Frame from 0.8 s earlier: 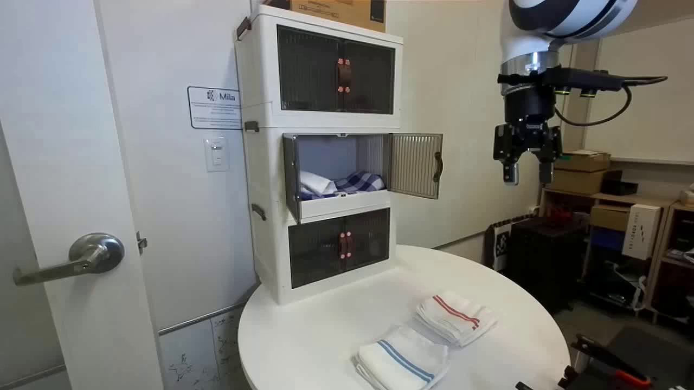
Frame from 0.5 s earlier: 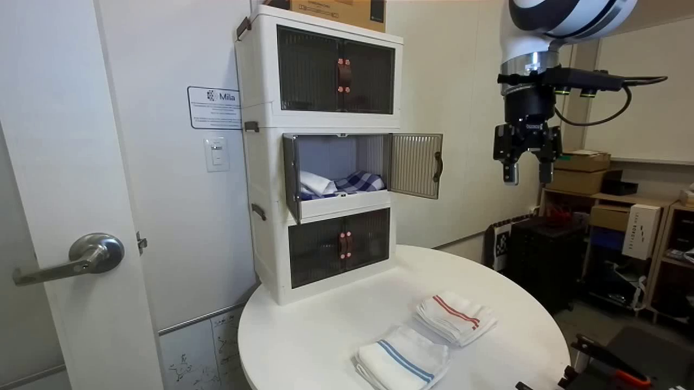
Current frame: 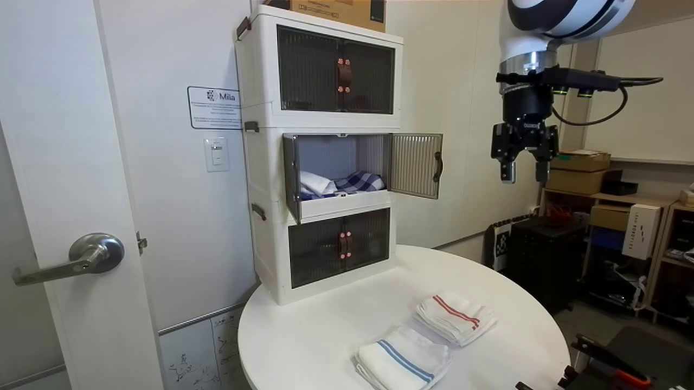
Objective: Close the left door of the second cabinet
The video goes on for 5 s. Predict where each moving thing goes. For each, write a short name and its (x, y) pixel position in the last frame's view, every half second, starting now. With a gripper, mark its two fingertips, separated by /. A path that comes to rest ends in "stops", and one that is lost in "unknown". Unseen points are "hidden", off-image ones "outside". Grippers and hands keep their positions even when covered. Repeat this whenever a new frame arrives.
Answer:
translucent gray ribbed cabinet door: (292, 175) (292, 175) (292, 175) (292, 175) (292, 175) (292, 175) (292, 175) (299, 175) (313, 172) (319, 170) (320, 170)
gripper: (541, 181)/(510, 184) (510, 164)/(481, 167) (457, 134)/(431, 136) (408, 125)/(380, 126) (360, 139)/(328, 140) (333, 139)/(297, 140) (311, 146)/(273, 148) (326, 139)/(291, 146) (349, 130)/(316, 140) (363, 121)/(333, 132) (350, 131)/(316, 136)

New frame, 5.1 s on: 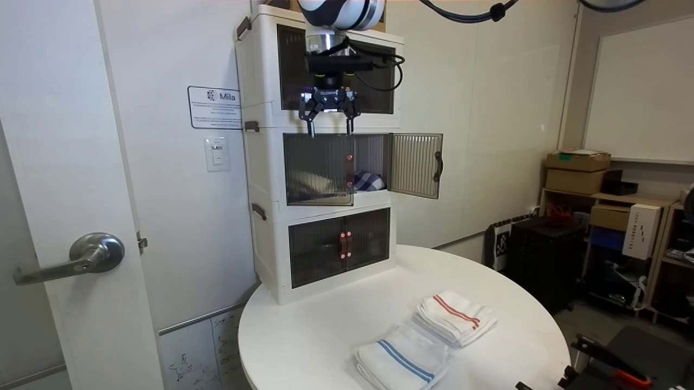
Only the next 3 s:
gripper: (349, 135)/(316, 138) (339, 157)/(307, 157) (331, 156)/(300, 156) (332, 159)/(302, 160) (339, 153)/(309, 153) (398, 145)/(370, 142) (484, 132)/(460, 131)

